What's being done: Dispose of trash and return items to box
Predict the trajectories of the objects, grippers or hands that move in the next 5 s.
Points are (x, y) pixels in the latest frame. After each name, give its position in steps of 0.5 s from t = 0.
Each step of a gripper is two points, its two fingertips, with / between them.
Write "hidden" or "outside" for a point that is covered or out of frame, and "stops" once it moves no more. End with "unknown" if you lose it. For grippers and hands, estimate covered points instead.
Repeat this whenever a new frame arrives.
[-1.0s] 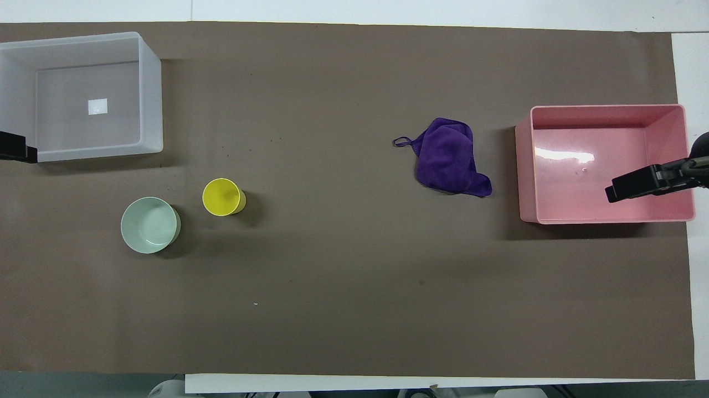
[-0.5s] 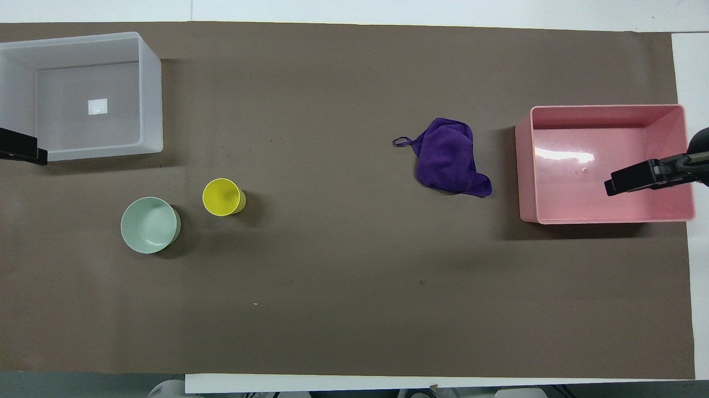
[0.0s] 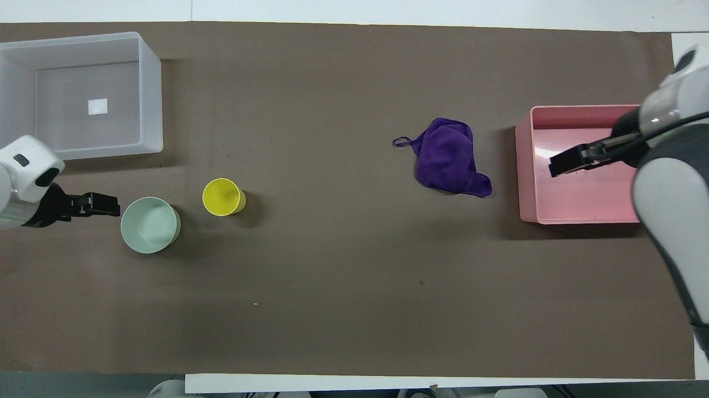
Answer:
pale green bowl: (151, 226) (151, 226) (161, 228) (98, 161) (82, 99) (102, 96) (107, 101) stops
yellow cup: (224, 197) (224, 197) (224, 197) (224, 197) (224, 197) (224, 197) (224, 197) (224, 197) (224, 200) (215, 171) (111, 117)
purple cloth: (449, 158) (449, 158) (449, 158) (452, 156) (486, 152) (556, 155) (606, 165) (588, 174) (573, 178) stops
robot's left gripper: (110, 206)/(63, 212) (149, 238)/(109, 244) (149, 238)/(138, 240) (57, 174)/(56, 174) (55, 101)/(54, 101) (86, 114)/(81, 116) (100, 90)/(53, 106) (222, 189)/(179, 202) (223, 210)/(194, 219) (195, 174)/(194, 175) (103, 116)/(102, 116)
robot's right gripper: (611, 161)/(560, 172) (512, 144)/(469, 154) (472, 145)/(438, 154) (460, 155)/(455, 156) (498, 148)/(496, 149) (575, 153)/(573, 154) (639, 164)/(637, 164) (611, 174)/(608, 174) (612, 175)/(590, 175) (614, 163)/(570, 167) (607, 165)/(556, 169)

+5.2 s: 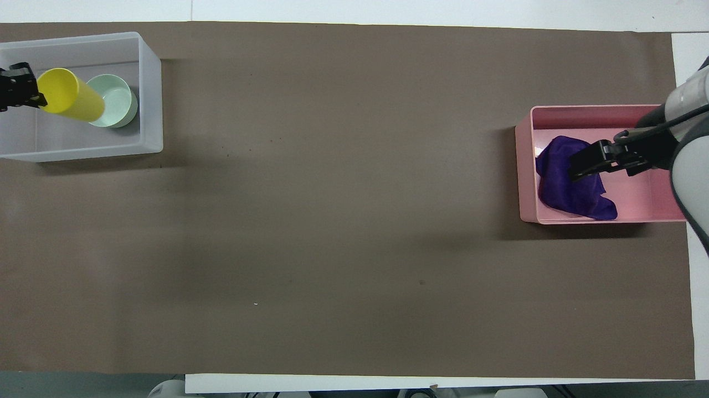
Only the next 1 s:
yellow cup: (70, 95) (83, 93) (98, 98)
robot's left gripper: (38, 100)/(37, 100) (60, 101)/(60, 101) (76, 97)/(51, 106)
robot's right gripper: (626, 170)/(572, 175) (655, 194)/(595, 200) (661, 195)/(602, 201)

